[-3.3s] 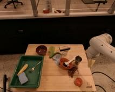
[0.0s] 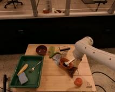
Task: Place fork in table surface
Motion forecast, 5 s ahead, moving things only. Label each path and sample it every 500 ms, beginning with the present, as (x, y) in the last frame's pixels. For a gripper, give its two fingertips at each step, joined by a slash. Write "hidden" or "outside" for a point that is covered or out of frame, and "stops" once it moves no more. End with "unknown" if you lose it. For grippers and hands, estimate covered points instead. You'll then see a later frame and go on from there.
robot's right gripper: (76, 67)/(73, 54) (75, 65)/(73, 54) (75, 65)/(72, 53) (67, 62)/(64, 51) (60, 60)/(56, 49) (56, 60)/(51, 49) (53, 59)/(46, 50) (50, 60)/(42, 51) (51, 61)/(43, 52) (51, 61)/(42, 53) (50, 62)/(41, 54)

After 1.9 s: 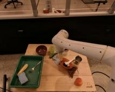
robot's right gripper: (61, 61)/(58, 49) (57, 60)/(51, 49) (54, 59)/(47, 49) (51, 60)/(43, 51) (51, 60)/(43, 52) (51, 61)/(42, 53) (50, 62)/(41, 54) (50, 62)/(40, 55) (50, 63)/(40, 56) (49, 63)/(39, 56) (49, 63)/(39, 57)

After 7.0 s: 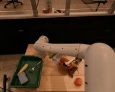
robot's right gripper: (46, 64)/(36, 57) (43, 63)/(33, 57) (40, 63)/(30, 57) (39, 64)/(30, 58) (38, 66)/(29, 59) (39, 68)/(30, 61) (39, 69)/(30, 62) (38, 68)/(32, 63) (36, 66)/(34, 65) (36, 66)/(35, 65) (36, 66)/(35, 65)

